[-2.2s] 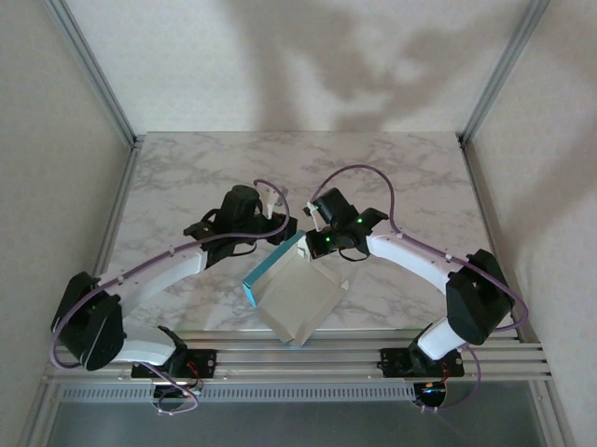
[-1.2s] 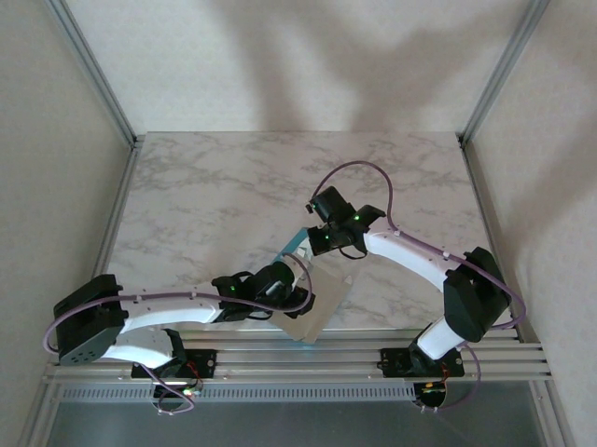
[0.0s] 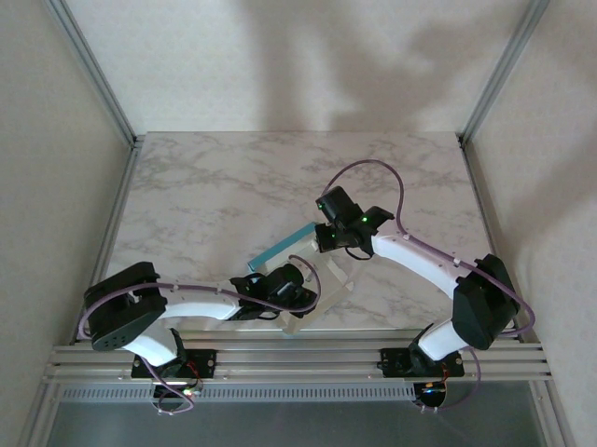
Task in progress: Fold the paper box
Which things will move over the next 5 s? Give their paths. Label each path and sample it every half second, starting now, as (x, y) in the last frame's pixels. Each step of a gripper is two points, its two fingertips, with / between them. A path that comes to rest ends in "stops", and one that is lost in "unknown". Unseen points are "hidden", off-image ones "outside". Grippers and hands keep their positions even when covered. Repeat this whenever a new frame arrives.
robot's left gripper: (308, 294)/(315, 298) (306, 296)/(313, 300) (307, 295)/(315, 299) (308, 295)/(315, 299) (313, 284)/(320, 287) (294, 241)/(301, 243) (273, 220)/(282, 221) (281, 216)/(291, 218) stops
robot's right gripper: (326, 236)/(326, 236) (324, 240)/(324, 240) (323, 244)/(323, 244) (323, 245)/(323, 245) (322, 244)/(322, 244) (315, 241)/(315, 241) (304, 238)/(304, 238) (300, 237)/(300, 237) (299, 237)/(299, 237) (298, 238)/(299, 237) (312, 234)/(320, 230)

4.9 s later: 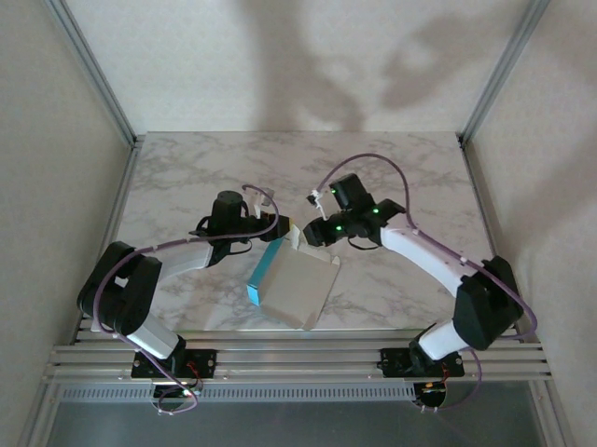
teal and white paper box: (293, 278) (293, 278) (293, 278) (292, 278) (290, 278) (288, 277) (285, 277) (280, 273) (279, 270) (278, 267) (277, 265)
robot's left gripper: (282, 219)/(291, 222) (282, 219)/(291, 221) (281, 218)/(290, 220) (280, 218)/(289, 220) (280, 218)/(288, 221) (280, 220)/(287, 222) (280, 219)/(286, 220) (283, 215)/(287, 216) (283, 212)/(287, 213) (281, 213)/(286, 213) (272, 199)/(283, 200)
robot's right gripper: (306, 236)/(314, 232) (312, 240)/(319, 238) (301, 240)/(307, 238) (291, 242)/(297, 239) (286, 241)/(293, 238) (283, 239)/(291, 234) (280, 237)/(288, 232) (277, 234)/(284, 230) (280, 229)/(281, 228) (279, 229)/(286, 224) (288, 239)/(299, 233)

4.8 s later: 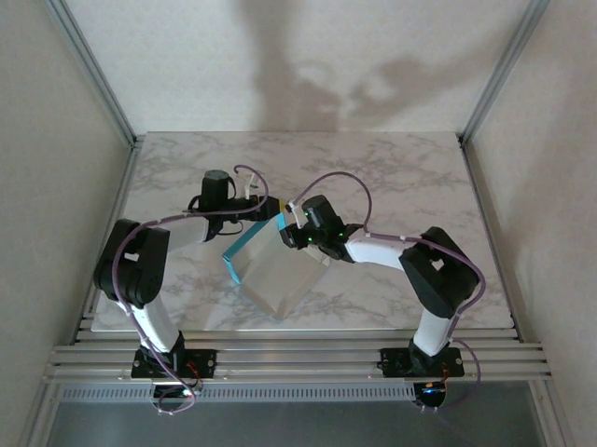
teal and white paper box: (277, 265) (277, 264) (277, 264) (277, 264) (277, 264) (279, 261) (283, 257) (284, 255) (284, 255) (285, 257) (293, 259)
robot's left gripper: (277, 206)/(284, 206) (262, 195)/(281, 197) (249, 211)/(275, 217) (250, 222)/(275, 229) (258, 227)/(274, 230) (261, 226)/(270, 228) (257, 224)/(265, 224) (258, 222)/(266, 221) (258, 223)/(266, 222) (259, 223)/(267, 222) (257, 201)/(269, 201)
robot's right gripper: (283, 232)/(292, 227) (294, 249)/(310, 242) (295, 261)/(319, 254) (301, 264)/(326, 257) (304, 266)/(330, 261) (308, 265)/(334, 261) (321, 253)/(345, 254) (334, 249)/(348, 256) (322, 254)/(331, 259) (325, 255)/(326, 256) (331, 238)/(331, 239)

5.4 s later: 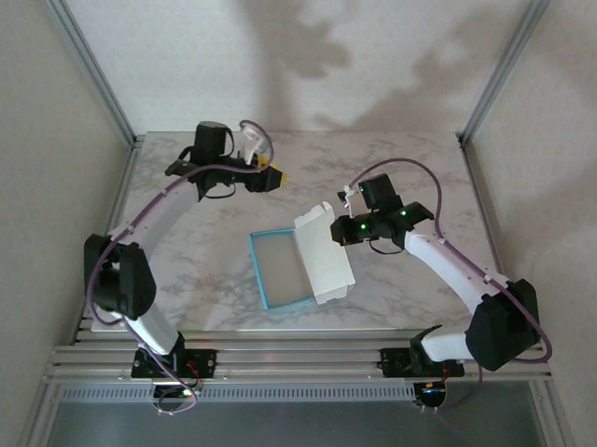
teal and white paper box: (302, 260) (307, 266) (311, 270) (312, 271) (312, 271) (313, 274) (311, 273) (310, 270) (311, 269) (313, 261) (315, 238)
robot's left gripper: (277, 169)/(287, 177) (310, 199)/(312, 211) (315, 220)/(314, 228) (317, 225)/(317, 228) (317, 224)/(316, 226) (317, 227)/(317, 228) (313, 226)/(313, 226) (312, 223)/(313, 224) (312, 223)/(312, 223) (310, 218)/(310, 218) (301, 190)/(301, 190)
robot's right gripper: (332, 234)/(332, 234) (332, 241)/(332, 241) (333, 237)/(334, 237) (335, 239)/(335, 239) (336, 239)/(336, 239) (333, 239)/(346, 235) (355, 260)/(375, 264) (358, 286)/(370, 290) (358, 281)/(364, 283) (361, 275)/(361, 275) (362, 234)/(362, 234)

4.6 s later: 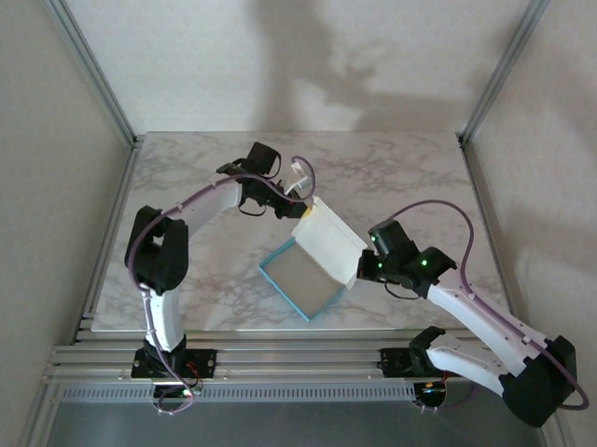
teal and white paper box: (313, 259) (315, 233) (317, 227) (317, 231) (317, 236) (317, 242) (317, 246) (316, 247) (317, 248) (319, 247) (323, 250)
robot's left gripper: (310, 212)/(310, 213) (301, 188)/(301, 188) (291, 189)/(292, 189) (287, 200)/(287, 200) (286, 208)/(287, 208) (284, 215)/(284, 215) (283, 219)/(283, 219) (282, 228)/(283, 228) (284, 234)/(285, 234) stops
robot's right gripper: (362, 267)/(362, 267) (362, 229)/(362, 229) (357, 213)/(357, 213) (355, 214)/(355, 214) (356, 220)/(356, 220) (355, 226)/(355, 226) (353, 227)/(353, 227) (353, 232)/(353, 232) (354, 238)/(355, 239) (341, 245)/(367, 246) (339, 199)/(369, 203)

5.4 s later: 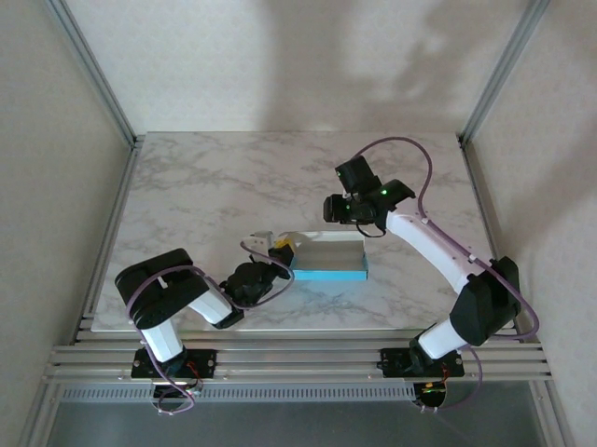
teal and white paper box: (326, 256) (325, 272) (322, 275) (322, 275) (322, 275) (323, 277) (324, 279) (325, 280) (322, 283) (320, 276) (318, 268)
robot's left gripper: (289, 241)/(290, 241) (290, 249)/(297, 251) (278, 266)/(305, 278) (275, 258)/(301, 270) (274, 243)/(294, 242) (283, 268)/(299, 268) (287, 276)/(298, 276) (289, 283)/(297, 281) (284, 274)/(290, 274) (293, 276)/(299, 276) (283, 258)/(291, 256)
robot's right gripper: (330, 213)/(348, 213) (328, 245)/(337, 245) (326, 256)/(334, 256) (324, 255)/(333, 255) (325, 262)/(333, 262) (324, 270)/(331, 270) (323, 272)/(330, 272) (322, 276)/(328, 276) (322, 278)/(327, 278) (321, 277)/(325, 277) (309, 251)/(315, 250)

